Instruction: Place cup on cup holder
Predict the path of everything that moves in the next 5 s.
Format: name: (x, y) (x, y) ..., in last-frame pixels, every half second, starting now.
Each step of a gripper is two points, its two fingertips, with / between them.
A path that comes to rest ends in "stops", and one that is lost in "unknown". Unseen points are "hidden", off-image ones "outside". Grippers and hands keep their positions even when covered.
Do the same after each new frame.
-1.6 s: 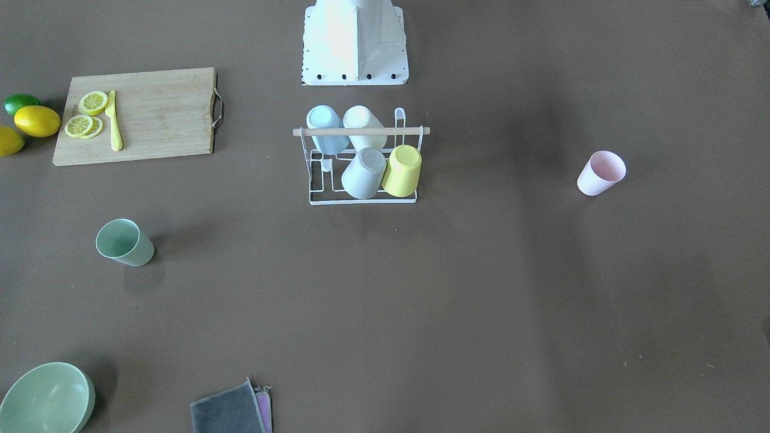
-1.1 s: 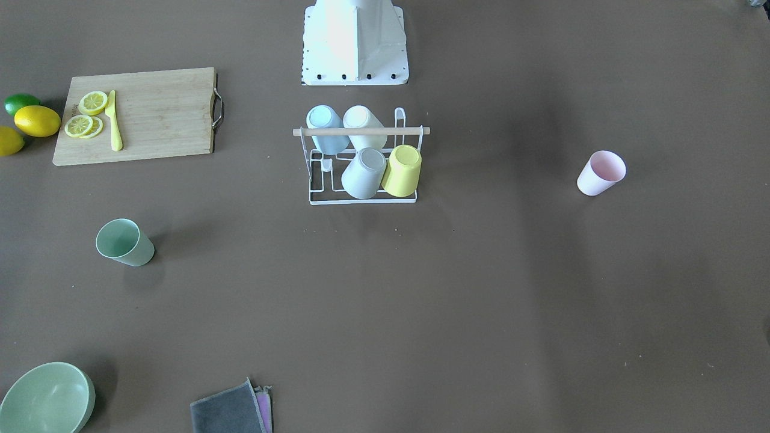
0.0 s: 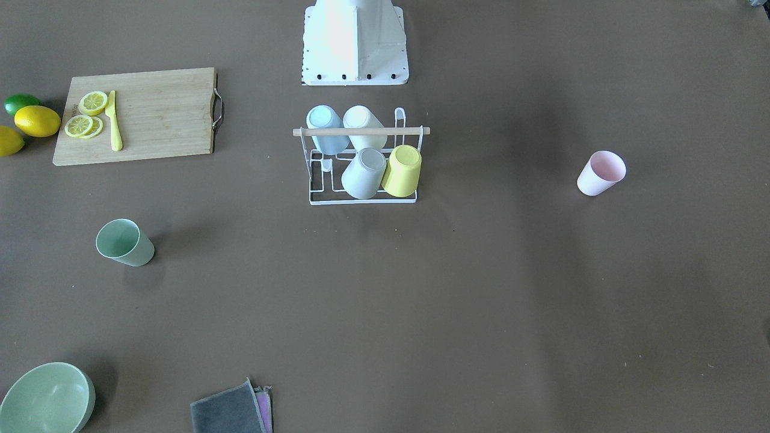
robot's left gripper: outside outside outside outside outside outside outside/(749, 182) (722, 218)/(670, 209) (664, 222)/(616, 210) (634, 216)/(590, 203) (623, 210)/(581, 197)
robot's right gripper: outside outside outside outside outside (28, 170)/outside (85, 193)/(32, 221) (136, 223)/(87, 253) (169, 232)/(123, 262) (177, 228)/(136, 258) (157, 236)/(124, 273)

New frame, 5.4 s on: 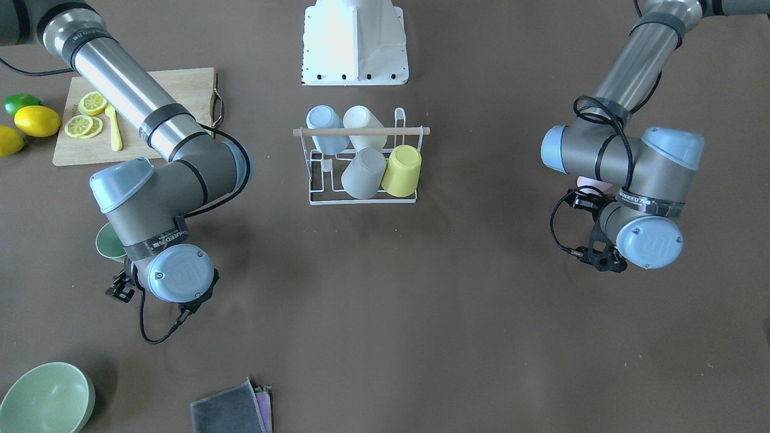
green cup: (125, 243) (125, 243) (125, 243) (125, 243) (125, 243) (124, 242) (121, 241) (118, 240) (112, 240) (89, 244) (71, 245)
pink cup: (602, 173) hidden hidden hidden hidden hidden hidden hidden hidden hidden (617, 162)
robot's left gripper: (619, 206)/(578, 194) (619, 199)/(579, 189) (620, 194)/(580, 186) (618, 193)/(579, 185) (613, 191)/(575, 183) (610, 188)/(571, 181) (609, 185)/(571, 177) (606, 182)/(573, 176) (606, 176)/(578, 170) (609, 163)/(580, 152) (634, 189)/(603, 173)
robot's right gripper: (152, 239)/(122, 277) (153, 236)/(125, 274) (157, 230)/(131, 268) (152, 228)/(128, 267) (151, 227)/(128, 266) (144, 228)/(124, 268) (137, 226)/(117, 266) (133, 224)/(113, 264) (126, 227)/(110, 262) (112, 232)/(98, 263) (84, 235)/(68, 268)

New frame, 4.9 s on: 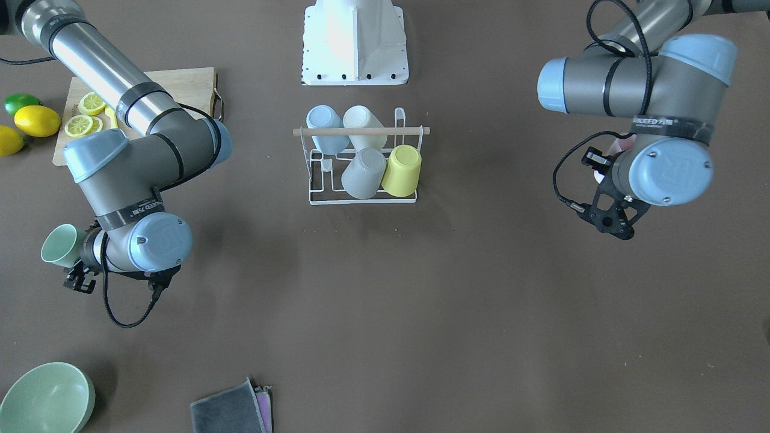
green cup: (71, 247) (73, 240) (79, 232) (111, 209) (146, 197) (180, 180) (214, 161) (248, 142) (276, 141) (305, 142) (328, 142)
pink cup: (617, 160) (615, 171) (611, 178) (583, 158) (572, 146) (552, 126) (527, 101) (502, 77) (468, 64) (434, 53) (405, 46)
robot's left gripper: (628, 181)/(597, 166) (637, 204)/(606, 184) (618, 193)/(586, 170) (589, 182)/(559, 156) (572, 171)/(543, 143) (551, 141)/(527, 109) (530, 112)/(513, 76) (486, 96)/(470, 60) (458, 75)/(441, 40) (428, 63)/(408, 34) (400, 58)/(381, 33)
robot's right gripper: (88, 236)/(73, 269) (86, 225)/(67, 259) (103, 209)/(85, 244) (129, 193)/(112, 228) (174, 180)/(157, 216) (211, 159)/(191, 197) (232, 146)/(206, 186) (290, 131)/(266, 169) (335, 126)/(313, 161) (343, 146)/(320, 178) (359, 135)/(337, 167)

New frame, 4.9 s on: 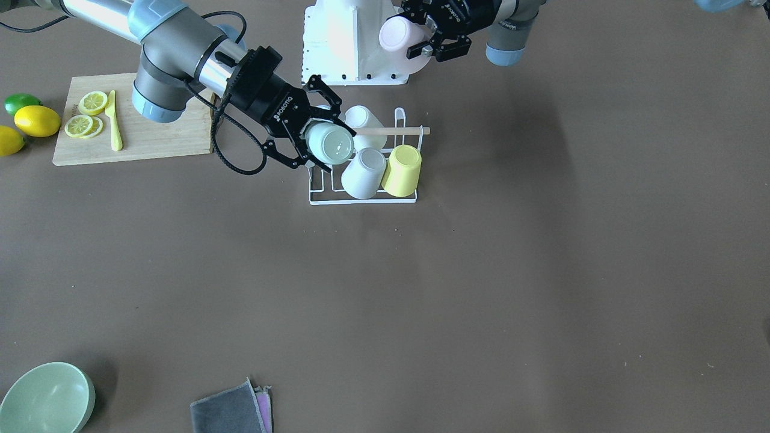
green cup: (327, 142) (333, 141) (337, 142) (336, 144) (336, 146) (334, 150) (332, 153) (331, 154) (330, 158) (327, 167) (326, 170)
pink cup: (405, 43) (402, 56) (400, 67) (401, 78) (402, 88) (403, 97) (404, 103) (406, 108) (408, 114) (407, 122) (407, 124)
robot's left gripper: (405, 55)/(386, 30) (396, 67)/(376, 41) (403, 81)/(382, 56) (405, 97)/(384, 73) (404, 102)/(382, 79) (405, 109)/(383, 86) (404, 115)/(382, 93) (403, 120)/(383, 98) (411, 126)/(391, 104) (419, 126)/(390, 95) (422, 118)/(389, 86)
robot's right gripper: (355, 139)/(332, 171) (365, 129)/(346, 161) (359, 142)/(340, 173) (358, 146)/(338, 176) (358, 144)/(340, 173) (357, 146)/(338, 176) stops

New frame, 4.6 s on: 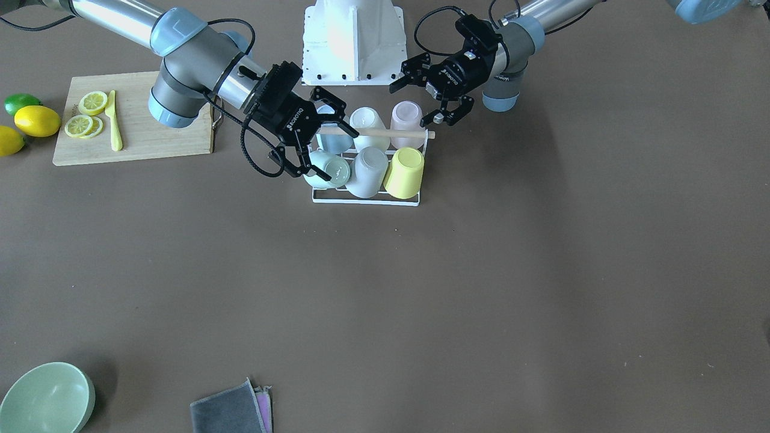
robot's left gripper: (419, 124)/(390, 93) (425, 121)/(391, 88) (456, 177)/(414, 135) (558, 238)/(506, 198) (633, 228)/(577, 199) (720, 199)/(667, 186) outside/(754, 183) outside outside outside outside
robot's right gripper: (358, 139)/(332, 179) (361, 135)/(334, 176) (358, 109)/(328, 150) (302, 113)/(262, 147) (228, 145)/(179, 172) (77, 179)/(17, 189) outside outside outside outside outside

